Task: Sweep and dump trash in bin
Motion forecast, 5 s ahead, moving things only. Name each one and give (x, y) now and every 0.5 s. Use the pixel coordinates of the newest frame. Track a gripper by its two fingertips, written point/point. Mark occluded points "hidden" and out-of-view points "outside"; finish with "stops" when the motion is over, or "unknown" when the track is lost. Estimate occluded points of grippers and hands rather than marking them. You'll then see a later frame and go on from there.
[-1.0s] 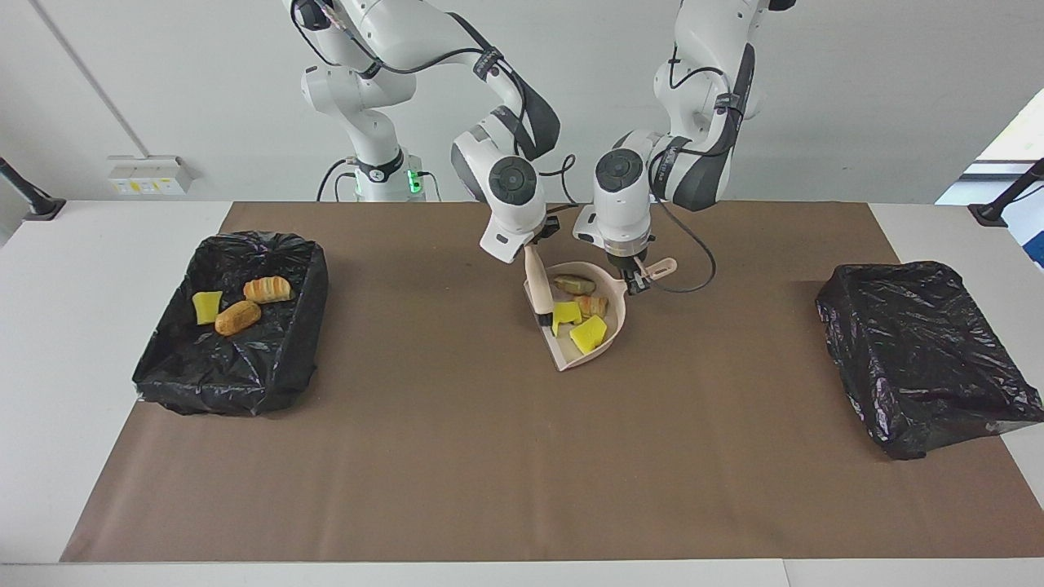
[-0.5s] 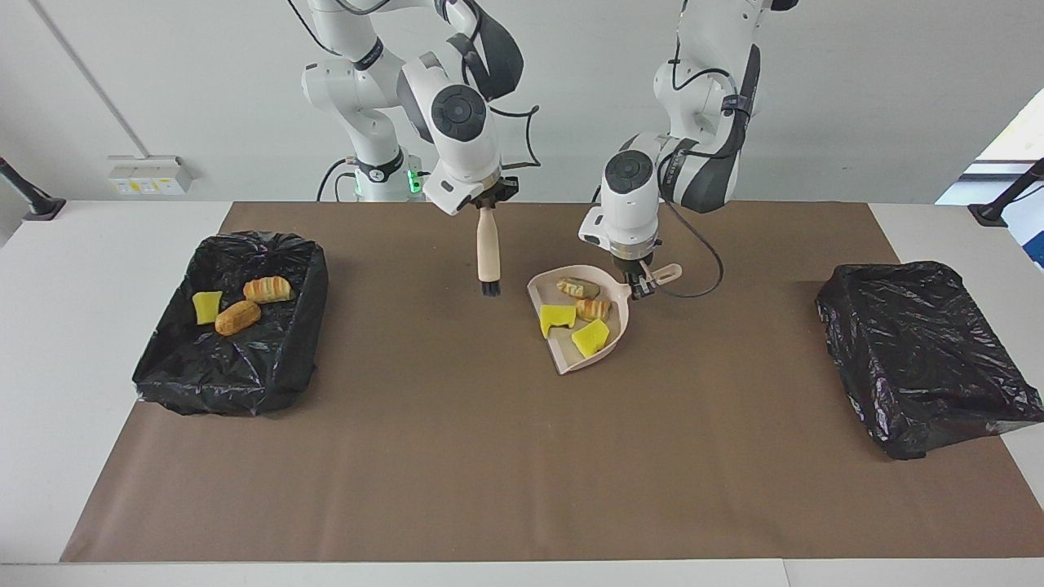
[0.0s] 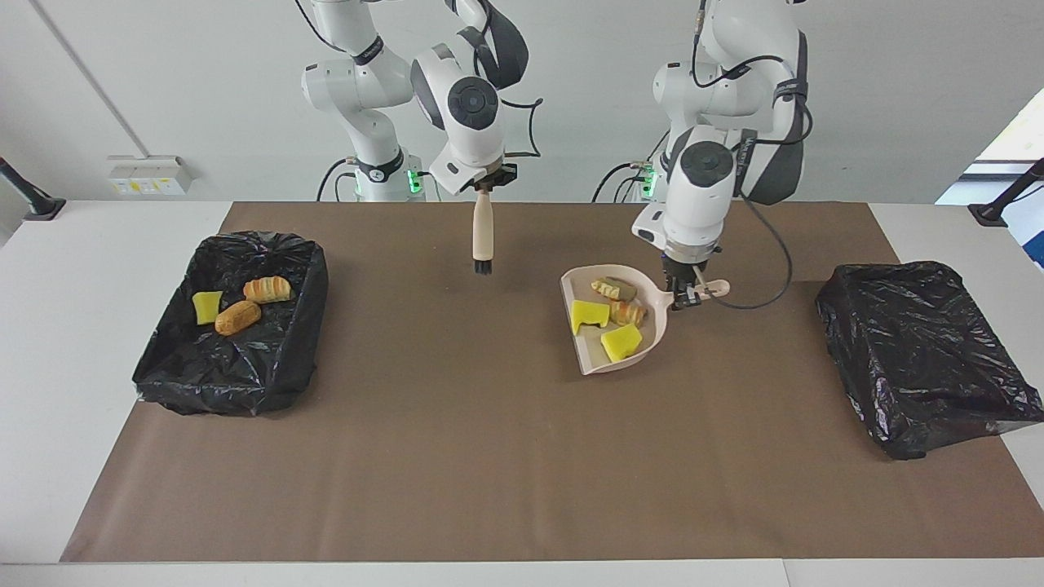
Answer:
wooden-handled brush: (483, 222) (505, 227) (502, 229) (510, 229) stops
pale pink dustpan: (621, 315) (778, 295) (886, 281) (953, 283) (990, 299) (1004, 304) (1017, 302) (951, 321) (841, 349) (710, 358) (602, 369)
notched yellow sponge piece: (589, 313) (744, 294) (856, 281) (919, 282) (938, 302) (904, 315) stops
yellow sponge block: (620, 342) (786, 325) (908, 306) (975, 307) (995, 326) (953, 345) (936, 359) stops
pale ridged pastry: (613, 289) (757, 268) (857, 253) (924, 253) (960, 267) (934, 278) (908, 281) stops
orange striped croissant: (628, 313) (783, 294) (891, 277) (961, 276) (981, 293) (929, 311) (936, 328) stops
robot's left gripper: (678, 296)/(683, 309) (832, 275)/(841, 289) (938, 246)/(952, 259) (1029, 254)/outside outside outside outside outside (916, 305)/(932, 318) (752, 305)/(768, 315) (610, 310)/(626, 316)
robot's right gripper: (479, 187)/(491, 188) (500, 197)/(511, 197) (498, 203)/(508, 203) (504, 203)/(514, 203) (502, 204)/(512, 204) (504, 210)/(515, 210) (494, 211)/(528, 210) (469, 235)/(510, 236) (437, 236)/(482, 240) (403, 238)/(450, 245) (321, 232)/(372, 237)

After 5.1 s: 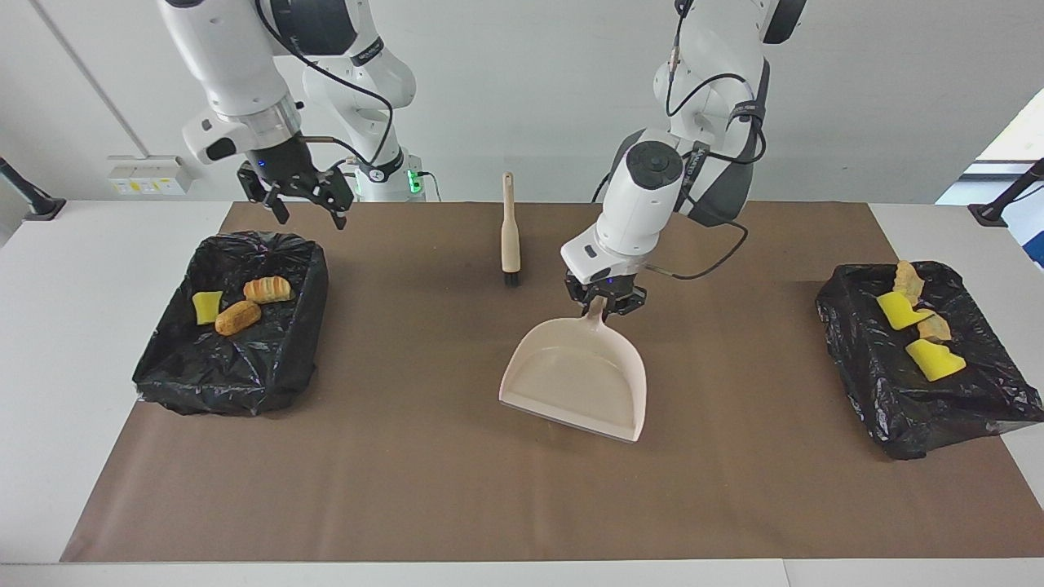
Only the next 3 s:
pale pink dustpan: (577, 372) (523, 364) (508, 388) stops
robot's left gripper: (585, 313)/(601, 318) (526, 310)/(541, 313) (505, 337)/(520, 339) (510, 333)/(542, 336) (562, 315)/(613, 317) (673, 229)/(730, 236) (738, 174)/(799, 182)
robot's right gripper: (289, 221)/(341, 226) (227, 197)/(283, 203) (237, 197)/(294, 203) stops

